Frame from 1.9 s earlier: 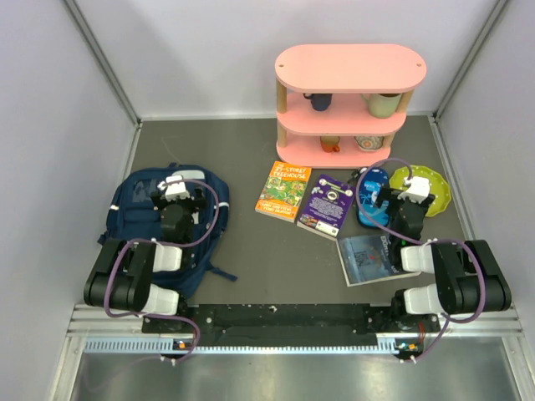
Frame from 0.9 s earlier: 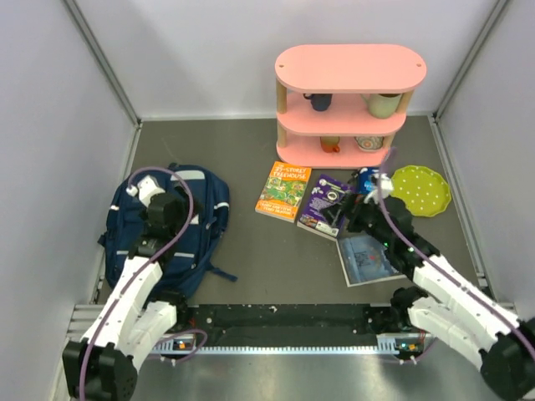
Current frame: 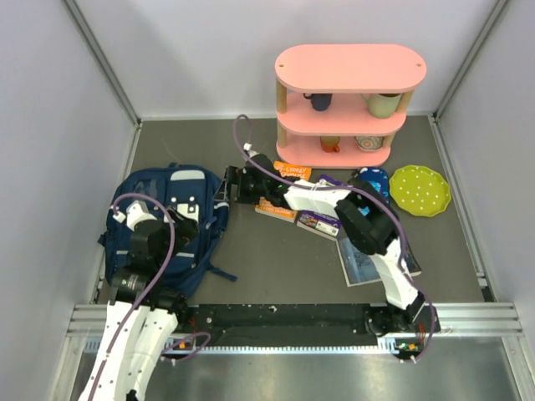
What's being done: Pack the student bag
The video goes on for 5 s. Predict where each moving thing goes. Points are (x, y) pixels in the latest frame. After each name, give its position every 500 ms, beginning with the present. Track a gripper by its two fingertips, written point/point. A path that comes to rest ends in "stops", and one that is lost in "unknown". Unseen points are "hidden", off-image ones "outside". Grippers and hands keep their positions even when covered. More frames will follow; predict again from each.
navy blue backpack: (166, 230) (166, 230) (180, 226) (241, 217) (252, 219) (252, 219) (249, 220) (250, 216) (263, 200) stops
left gripper: (171, 209)/(197, 228) (171, 209)/(196, 228) (171, 210)/(198, 230) (187, 204)/(214, 220) (215, 211)/(239, 234) (218, 216)/(241, 240) (221, 216)/(244, 240) (229, 218)/(251, 241) (250, 227)/(269, 247) (261, 237)/(276, 252) (269, 246)/(281, 255)
right gripper: (216, 198)/(228, 170) (217, 200)/(224, 182) (231, 195)/(235, 189) (297, 218)/(301, 213) (302, 226)/(310, 214) (307, 203)/(323, 214) (299, 207)/(311, 212) (296, 209)/(304, 211) (309, 203)/(314, 207) (311, 202)/(316, 206) (313, 200)/(318, 206)

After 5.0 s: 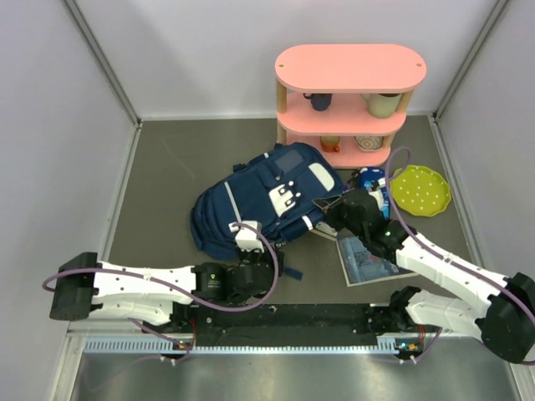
navy blue backpack: (264, 200) (265, 200) (265, 200) (267, 200) (257, 211) (244, 215) (249, 215) (253, 216) (250, 216) (233, 215) (225, 215)
left gripper: (269, 246)/(282, 255) (267, 243)/(277, 247) (264, 243)/(270, 244) (253, 250)/(259, 252) (256, 263)/(261, 264) (262, 266)/(267, 267) (267, 258)/(272, 259) (278, 260)/(284, 261) (277, 261)/(282, 262) (259, 267)/(264, 269) (258, 265)/(263, 266)
right gripper: (313, 200)/(318, 206) (313, 199)/(318, 205) (314, 199)/(319, 204) (316, 201)/(321, 205) (307, 204)/(313, 206) (288, 192)/(295, 191) (315, 201)/(328, 187) (298, 229)/(313, 215) (291, 232)/(296, 229) (276, 219)/(281, 213) (271, 205)/(278, 198)

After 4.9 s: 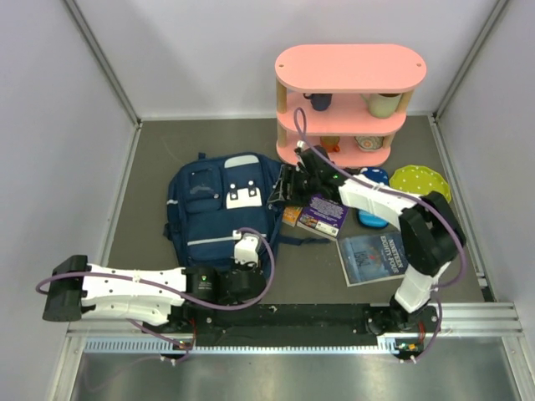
left gripper: (257, 267)/(262, 268) (265, 252)/(270, 254) (267, 253)/(272, 254) (253, 256)/(258, 258) (258, 251)/(263, 253) (262, 245)/(267, 247) (264, 243)/(269, 245) (256, 244)/(261, 247) (237, 253)/(241, 256) (225, 251)/(228, 255) (220, 246)/(223, 251)
right gripper: (268, 202)/(274, 197) (287, 226)/(302, 208) (282, 239)/(290, 227) (278, 223)/(283, 217) (277, 227)/(284, 213) (275, 231)/(284, 210) (278, 235)/(284, 217) (278, 228)/(283, 220) (280, 223)/(284, 218) stops

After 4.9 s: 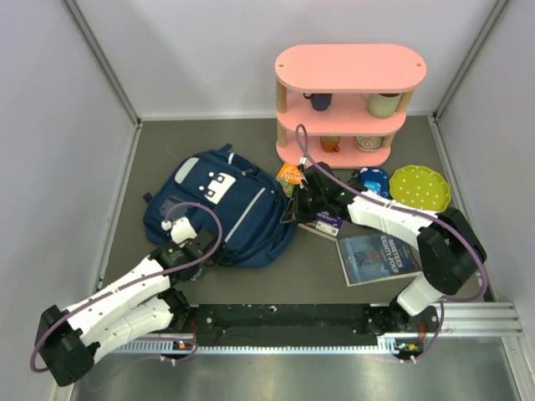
left gripper: (220, 246)/(223, 251) (218, 246)/(222, 250) (211, 232)/(221, 247) (226, 215)/(234, 243) (239, 207)/(244, 242) (258, 203)/(262, 239) (291, 198)/(297, 231) (324, 193)/(331, 224) (345, 199)/(351, 229) (358, 211)/(359, 239) (367, 220)/(359, 248)
right gripper: (281, 221)/(285, 216) (281, 223)/(285, 218) (281, 225)/(286, 220) (271, 230)/(283, 210) (273, 234)/(287, 208) (290, 237)/(305, 211) (325, 240)/(345, 219) (361, 243)/(384, 227) (378, 243)/(403, 228) (392, 239)/(412, 223) (402, 233)/(412, 229)

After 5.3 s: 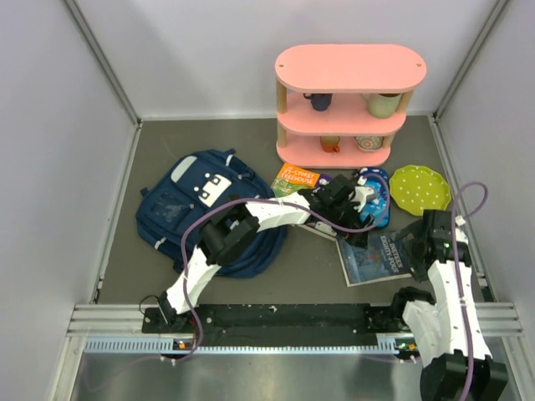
blue Nineteen Eighty-Four book: (379, 258) (379, 258) (377, 257) (377, 255) (378, 249) (379, 239) (347, 223) (332, 226) (329, 227) (324, 228) (297, 211)
left gripper: (370, 217)/(362, 247) (372, 217)/(364, 247) (373, 218)/(365, 248) (374, 218)/(366, 248) (366, 205)/(362, 235) (352, 182)/(355, 212) (327, 183)/(335, 214) (316, 181)/(326, 212) (311, 181)/(322, 210) (311, 194)/(320, 209) (285, 187)/(291, 197)
right gripper: (395, 238)/(412, 267) (389, 248)/(402, 275) (392, 257)/(401, 276) (396, 261)/(401, 273) (398, 251)/(402, 262) (399, 236)/(404, 246) (370, 217)/(378, 223) (353, 219)/(361, 223) (350, 221)/(358, 225) (345, 221)/(356, 224) (331, 217)/(348, 225)

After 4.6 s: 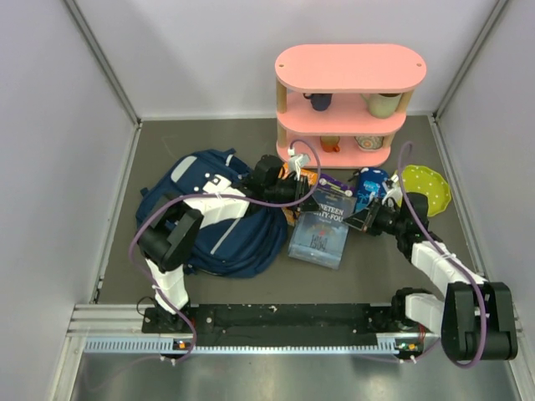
blue Nineteen Eighty-Four book: (323, 228) (290, 206) (270, 195) (267, 192) (266, 189) (267, 192) (270, 193) (265, 192) (260, 191) (267, 185) (267, 187)
left gripper: (311, 196)/(319, 209) (278, 184)/(283, 193) (258, 180)/(259, 186) (256, 180)/(253, 186) (253, 178)/(250, 184) (254, 181)/(249, 192) (257, 184)/(250, 199) (253, 183)/(248, 194) (250, 182)/(246, 188) stops
right gripper: (344, 221)/(356, 224) (327, 217)/(346, 225) (303, 217)/(322, 230) (282, 214)/(298, 233) (275, 208)/(290, 227) (280, 211)/(290, 221) (285, 212)/(293, 220) (289, 213)/(299, 224) (293, 214)/(304, 228) (288, 208)/(298, 224) (282, 197)/(297, 218)

